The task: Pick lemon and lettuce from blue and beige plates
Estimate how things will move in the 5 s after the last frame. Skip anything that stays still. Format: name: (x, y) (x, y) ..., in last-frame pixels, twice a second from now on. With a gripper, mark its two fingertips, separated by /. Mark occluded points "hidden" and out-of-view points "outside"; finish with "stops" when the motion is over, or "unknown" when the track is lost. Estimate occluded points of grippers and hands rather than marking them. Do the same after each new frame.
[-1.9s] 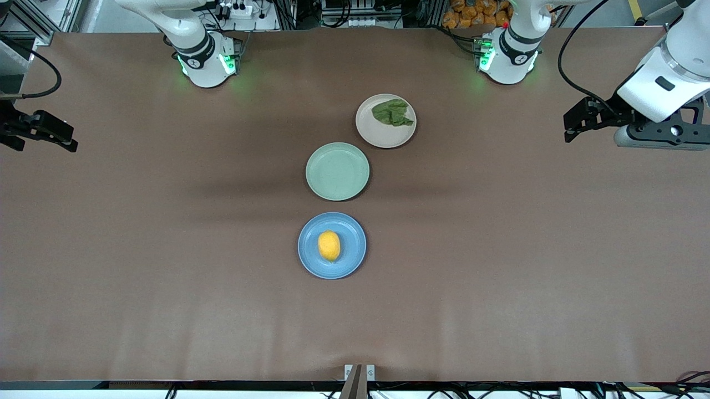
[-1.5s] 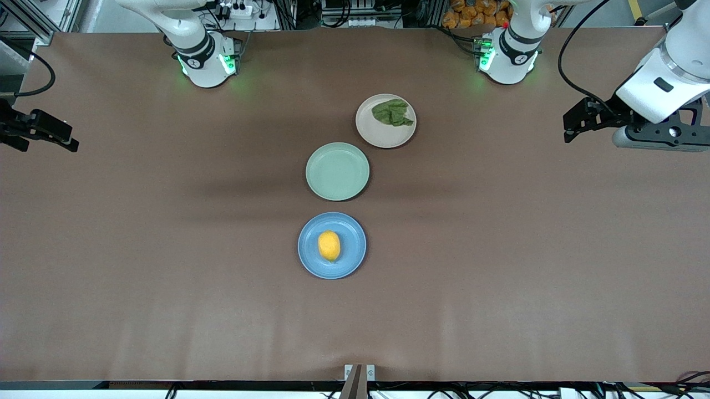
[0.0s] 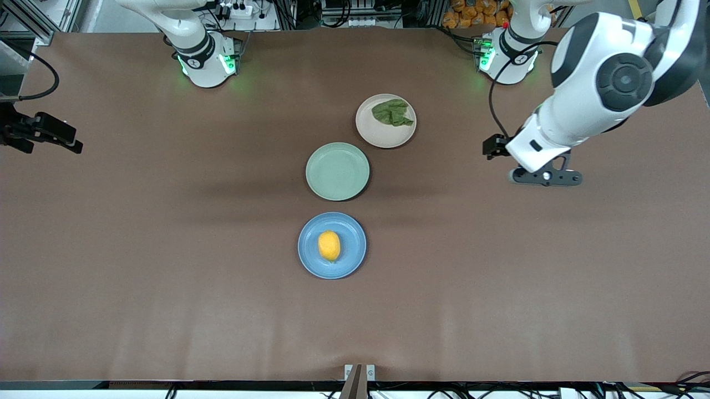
robot's left gripper: (491, 158)/(529, 159) (464, 153)/(502, 153) (423, 146)/(457, 144) (393, 132)/(423, 130) (379, 122)/(406, 122) (375, 116)/(401, 116) (373, 115)/(399, 115) (374, 114)/(399, 116) (376, 112)/(401, 115) (381, 110)/(395, 111) (389, 109)/(389, 109)
robot's right gripper: (34, 149)/(79, 149) (42, 151)/(86, 150) (45, 152)/(90, 151) (48, 154)/(92, 152) (65, 161)/(108, 159) (166, 204)/(204, 208) (255, 231)/(287, 238) (298, 235)/(328, 243) (310, 235)/(339, 242) (315, 241)/(343, 248) (318, 246)/(338, 251)

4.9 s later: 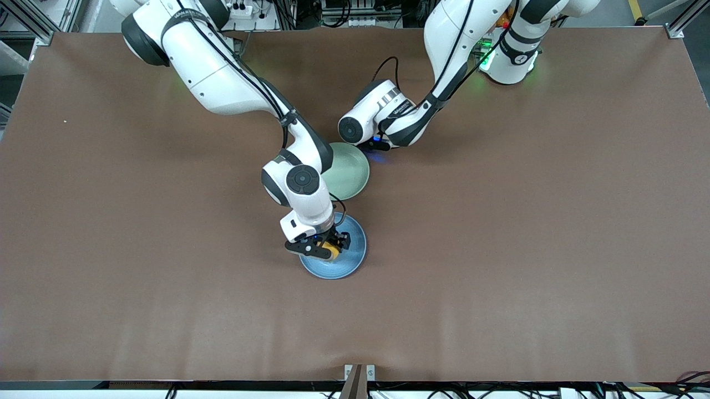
yellow lemon: (330, 246) (325, 248) (306, 245) (245, 226) (170, 209) (153, 211) (147, 214) (157, 219) (167, 223) stops
green lettuce leaf: hidden hidden hidden hidden (492, 206) (497, 225) (499, 238) (494, 239) (489, 240) stops
robot's left gripper: (388, 110)/(389, 110) (391, 106)/(391, 106) (402, 119)/(403, 119) (451, 167)/(451, 167) (489, 207)/(489, 207) (499, 231)/(506, 228) (498, 242)/(524, 230) (506, 243)/(535, 229) (508, 210)/(539, 199) (522, 185)/(556, 177) (552, 181)/(595, 178)
robot's right gripper: (316, 244)/(341, 250) (316, 246)/(335, 252) (298, 240)/(318, 248) (237, 219)/(261, 224) (154, 203)/(181, 203) (132, 212)/(156, 206) (133, 212)/(155, 208) (153, 217)/(174, 216) (162, 223)/(181, 222) (141, 222)/(171, 220) (104, 201)/(139, 199)

